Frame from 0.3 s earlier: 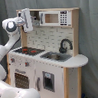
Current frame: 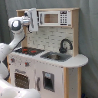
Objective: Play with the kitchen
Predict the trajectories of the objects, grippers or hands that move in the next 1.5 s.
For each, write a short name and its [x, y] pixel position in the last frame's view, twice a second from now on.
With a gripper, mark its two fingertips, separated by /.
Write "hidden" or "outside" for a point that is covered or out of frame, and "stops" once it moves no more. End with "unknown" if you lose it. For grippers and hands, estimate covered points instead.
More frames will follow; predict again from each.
gripper: [43, 19]/[43, 19] [42, 19]/[42, 19] [42, 21]/[42, 21] [42, 21]/[42, 21]

